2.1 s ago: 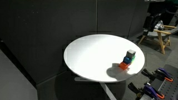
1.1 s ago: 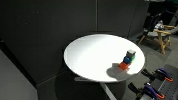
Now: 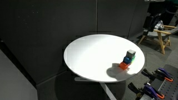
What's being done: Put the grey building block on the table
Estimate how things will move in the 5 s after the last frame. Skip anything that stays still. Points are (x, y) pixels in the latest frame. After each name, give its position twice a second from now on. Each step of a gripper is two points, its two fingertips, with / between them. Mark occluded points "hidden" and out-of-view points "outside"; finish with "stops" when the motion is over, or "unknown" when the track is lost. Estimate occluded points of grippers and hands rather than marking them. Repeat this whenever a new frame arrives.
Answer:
gripper: (151, 32)/(146, 35) (149, 31)/(143, 35) (143, 30)/(137, 33) (141, 32)/(135, 35) (140, 34)/(134, 37) (136, 38)/(132, 41) (133, 41)/(129, 44) (133, 42)/(129, 46) (133, 43)/(129, 47) (134, 45)/(130, 49) (134, 45)/(129, 49)

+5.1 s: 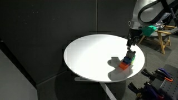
grey building block: (131, 54) (131, 54) (131, 54) (131, 54) (131, 54) (130, 53) (129, 51) (127, 49) (123, 50) (120, 51) (119, 52)
gripper: (134, 45)/(129, 49) (135, 46)/(130, 50) (134, 48)/(129, 52) (134, 48)/(129, 53) (134, 50)/(129, 54) (132, 52)/(129, 55) (131, 50)/(128, 52) (129, 49)/(126, 51) (125, 49)/(122, 51) (122, 51)/(120, 53) (120, 51)/(118, 54)

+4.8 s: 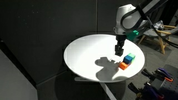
grey building block: (119, 52) (118, 53) (117, 53) (118, 53) (118, 53) (118, 54) (119, 57) (120, 60) stops
gripper: (121, 51)/(118, 53) (119, 52)/(117, 54) (119, 52)/(117, 54) (119, 52)/(116, 54) (120, 52)/(117, 54) (120, 53)/(118, 54) (121, 52)/(117, 55) (121, 51)/(116, 55) (122, 50)/(117, 54) (126, 49)/(121, 53) (129, 48)/(124, 52)

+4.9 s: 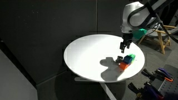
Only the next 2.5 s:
gripper: (128, 48)/(123, 52) (130, 45)/(125, 50) (132, 41)/(126, 45) (134, 38)/(128, 41) (139, 38)/(133, 41) (140, 38)/(134, 42)

